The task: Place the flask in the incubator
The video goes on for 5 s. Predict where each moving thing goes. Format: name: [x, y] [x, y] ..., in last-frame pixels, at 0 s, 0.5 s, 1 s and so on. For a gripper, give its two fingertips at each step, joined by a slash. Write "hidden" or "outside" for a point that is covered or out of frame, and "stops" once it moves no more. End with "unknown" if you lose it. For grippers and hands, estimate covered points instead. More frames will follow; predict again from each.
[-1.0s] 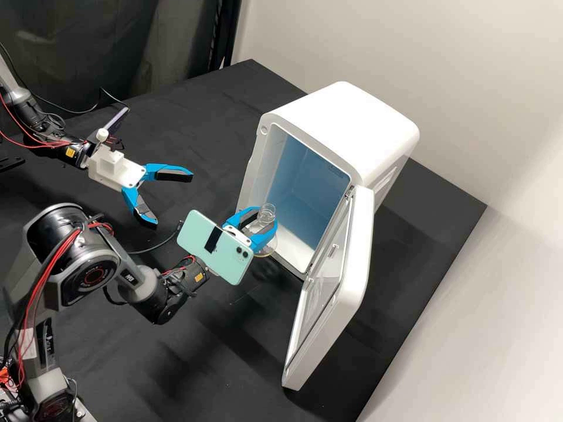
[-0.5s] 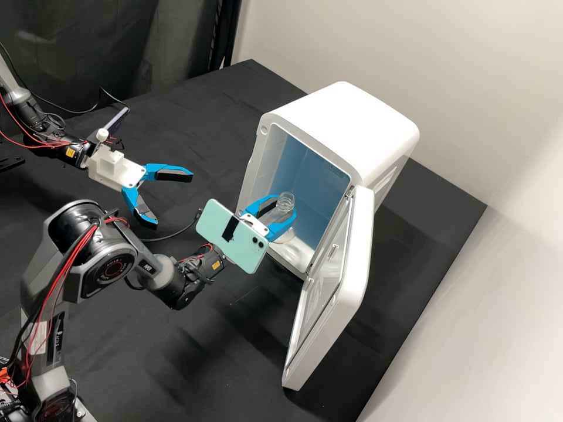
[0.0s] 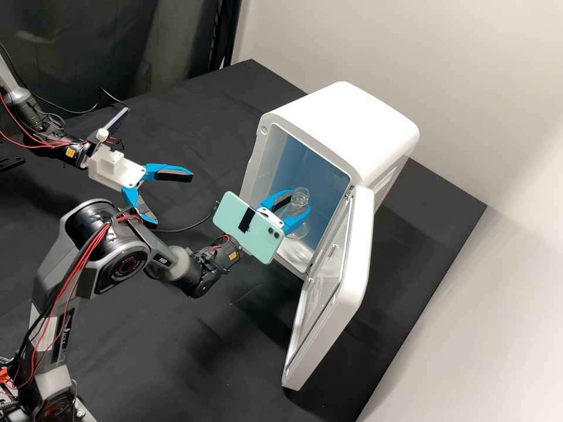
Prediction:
clear glass flask: [296, 216] [303, 213] [307, 217] [307, 220] [304, 224] [300, 227] [300, 227] [304, 224] stops
right gripper: [294, 193]/[309, 207] [301, 188]/[317, 203] [305, 192]/[321, 207] [306, 195]/[321, 210] [303, 199]/[317, 213] [299, 203]/[314, 217] [299, 202]/[314, 215] [304, 198]/[318, 210] [306, 197]/[320, 209] [306, 197]/[320, 209] [302, 200]/[320, 215]

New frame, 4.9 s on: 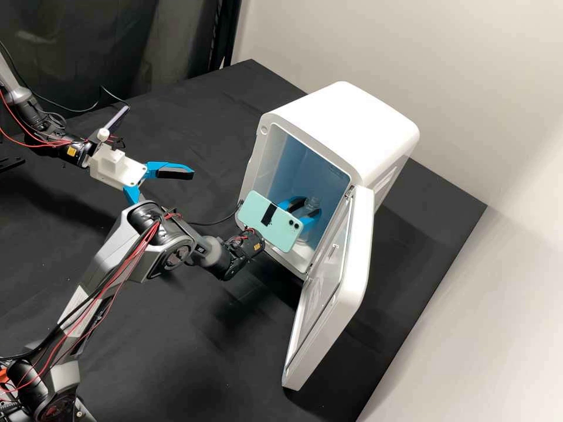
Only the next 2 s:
right gripper: [305, 198]/[320, 211] [295, 205]/[320, 225] [287, 207]/[322, 235] stops

